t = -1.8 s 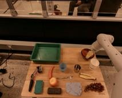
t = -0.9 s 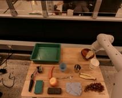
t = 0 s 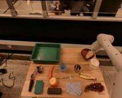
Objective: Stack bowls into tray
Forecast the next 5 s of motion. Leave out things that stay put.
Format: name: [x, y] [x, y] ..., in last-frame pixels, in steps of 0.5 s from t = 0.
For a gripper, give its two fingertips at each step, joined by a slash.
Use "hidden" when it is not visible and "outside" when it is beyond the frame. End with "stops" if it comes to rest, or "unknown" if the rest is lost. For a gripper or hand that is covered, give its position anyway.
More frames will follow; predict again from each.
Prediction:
robot's right gripper: [87, 56]/[90, 47] [87, 56]/[90, 47] [87, 56]/[90, 47] [87, 57]/[90, 48] [87, 58]/[90, 50] [86, 59]/[89, 51] [87, 61]/[90, 53] [86, 60]/[88, 55] [85, 58]/[86, 56] stops

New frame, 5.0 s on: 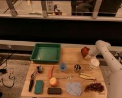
red-brown bowl: [86, 52] [87, 50] [85, 48] [81, 47] [80, 48] [80, 48] [80, 48] [80, 48] [77, 48] [71, 45] [69, 45]
robot's right gripper: [85, 57]/[86, 56] [86, 54]/[87, 53] [86, 52]/[86, 51] [79, 53]/[79, 51] [79, 53]/[79, 51] [79, 53]/[79, 51] [79, 53]/[79, 51] [79, 53]/[79, 51] [76, 53]/[76, 52] [70, 51]/[70, 49] [69, 51]/[69, 49]

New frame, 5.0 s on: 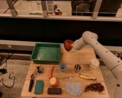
red-brown bowl: [69, 45] [68, 46] [59, 44] [54, 44] [52, 45] [49, 46] [48, 47] [49, 49] [49, 49] [49, 49] [47, 49]
robot's right gripper: [69, 51]/[69, 49] [69, 51]/[68, 50] [59, 51]/[59, 49] [54, 48]/[53, 46] [53, 50]/[52, 49] [50, 52]/[50, 50] [49, 53]/[48, 51] [50, 54]/[49, 52] [50, 54]/[49, 52] [50, 54]/[49, 52] [48, 55]/[47, 53]

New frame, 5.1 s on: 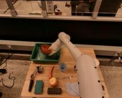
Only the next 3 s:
red-brown bowl: [46, 50] [48, 50] [49, 51] [49, 51] [49, 51] [49, 52] [49, 53]
robot's right gripper: [48, 55]/[47, 53] [50, 55]/[49, 54] [51, 56]/[50, 54] [52, 56]/[50, 54] [53, 59]/[48, 51] stops

